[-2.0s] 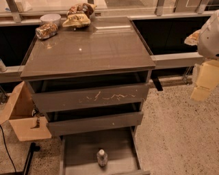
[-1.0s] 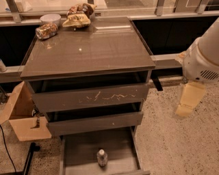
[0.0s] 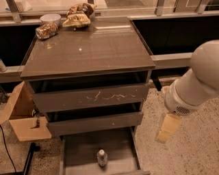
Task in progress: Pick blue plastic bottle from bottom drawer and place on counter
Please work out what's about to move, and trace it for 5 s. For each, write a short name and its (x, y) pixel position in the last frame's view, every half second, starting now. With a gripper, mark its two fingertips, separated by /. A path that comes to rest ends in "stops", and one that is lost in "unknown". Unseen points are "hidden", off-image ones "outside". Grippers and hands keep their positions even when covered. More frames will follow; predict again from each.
robot gripper: (159, 142)/(162, 90) (154, 150)/(157, 101) (152, 153)/(155, 106) (146, 154)/(151, 110) (141, 156)/(147, 115) (138, 158)/(143, 120) (136, 159)/(140, 122) (134, 160)/(139, 125) (131, 160)/(135, 130) (130, 161)/(131, 133) (131, 162)/(130, 133)

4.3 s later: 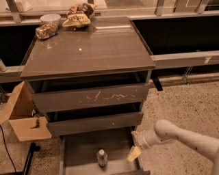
robot gripper: (129, 161)/(132, 133) (131, 162)/(130, 133) (133, 162)/(128, 134) (133, 164)/(127, 135) (130, 166)/(125, 137) (128, 167)/(123, 138) (127, 167)/(121, 139) (125, 168)/(118, 140) (122, 170)/(115, 140) (119, 170)/(111, 140) (117, 170)/(108, 140)

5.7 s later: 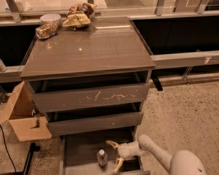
clear plastic bottle with blue label: (102, 158) (102, 158) (102, 158) (102, 158) (102, 158) (102, 158) (102, 158) (102, 158) (102, 158) (101, 155) (101, 152)
robot gripper: (115, 172)/(106, 142) (112, 171)/(105, 141) (109, 171)/(104, 141) (107, 170)/(102, 140) (105, 171)/(99, 142) (101, 166)/(97, 148) (99, 162)/(97, 151) (98, 162)/(97, 151) (98, 162)/(96, 151) (98, 159)/(96, 148) (98, 157)/(96, 146)

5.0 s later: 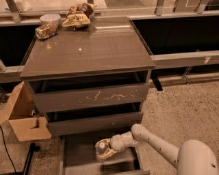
clear plastic bottle with blue label: (101, 152) (105, 151) (107, 152) (107, 151) (104, 150) (103, 146) (102, 140) (101, 131) (100, 122) (99, 111) (98, 99)
robot gripper: (98, 157)/(96, 146) (101, 157)/(100, 144) (102, 158)/(101, 145) (102, 157)/(101, 144) (99, 156)/(98, 142) (97, 152)/(96, 138) (97, 147)/(95, 132) (95, 138)/(93, 122) (93, 128)/(92, 112) (91, 117)/(90, 100) (90, 104)/(89, 87)

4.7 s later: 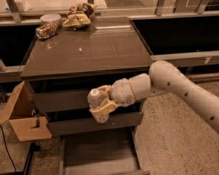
clear plastic bottle with blue label: (98, 106) (98, 96) (98, 84) (98, 70) (96, 50) (92, 37) (91, 32) (92, 34) (93, 39) (94, 40) (94, 41)
robot gripper: (90, 111)/(89, 95) (90, 100)/(90, 83) (89, 87)/(89, 71) (88, 71)/(88, 56) (86, 50)/(87, 35) (82, 36)/(84, 23) (81, 31)/(82, 19) (81, 32)/(83, 20) (82, 37)/(84, 25) (82, 38)/(85, 27) (82, 39)/(85, 29)

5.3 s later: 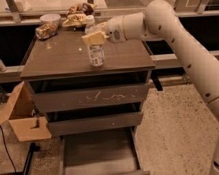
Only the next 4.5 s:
clear plastic bottle with blue label: (94, 42) (92, 42) (89, 41) (88, 42) (88, 43) (88, 45) (88, 46) (87, 46) (86, 47) (86, 48)
robot gripper: (82, 40)/(86, 30) (81, 38)/(84, 29) (79, 37)/(82, 29) (77, 36)/(80, 29) (77, 38)/(80, 30) (76, 39)/(80, 32) (76, 41)/(79, 33) (75, 42)/(79, 33) (75, 45)/(80, 31) (75, 48)/(80, 30)

